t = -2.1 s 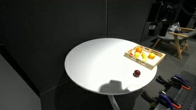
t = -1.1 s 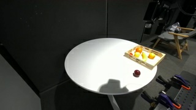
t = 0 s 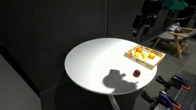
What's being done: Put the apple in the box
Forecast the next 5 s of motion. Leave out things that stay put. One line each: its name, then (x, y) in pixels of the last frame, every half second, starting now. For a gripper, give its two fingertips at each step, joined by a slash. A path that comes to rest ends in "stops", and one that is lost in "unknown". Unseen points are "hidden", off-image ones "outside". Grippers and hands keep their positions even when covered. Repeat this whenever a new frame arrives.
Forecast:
gripper: (145, 35)/(135, 37) (141, 42)/(132, 44) (143, 47)/(134, 50) (143, 47)/(134, 51) (143, 49)/(134, 52) (141, 55)/(134, 59) (140, 60)/(133, 64) (141, 62)/(133, 66) (141, 66)/(133, 70) (141, 68)/(133, 72) (142, 69)/(134, 73)

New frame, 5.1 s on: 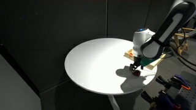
dark red apple: (137, 73) (138, 73) (140, 74) (140, 68) (140, 59) (142, 51) (145, 48) (146, 47) (147, 48) (145, 49) (143, 49)
gripper: (142, 69)/(134, 73) (141, 71)/(135, 74) (142, 72)/(137, 75) (143, 67)/(138, 70) (142, 58)/(136, 60) (145, 51)/(139, 53) (148, 47)/(142, 48) (150, 48)/(144, 48) (150, 48)/(144, 49) (149, 49)/(143, 49) (146, 49)/(140, 49)

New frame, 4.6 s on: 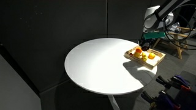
dark red apple: (145, 49) (142, 49) (142, 51) (141, 54) (141, 57) stops
gripper: (148, 49)/(142, 49) (145, 49)/(139, 49) (145, 50)/(139, 51) (147, 50)/(138, 52) (145, 51)/(136, 52) (145, 52)/(136, 54) (148, 52)/(139, 55) (148, 52)/(139, 55) (144, 50)/(136, 53) (144, 49)/(135, 52) (145, 47)/(136, 50)

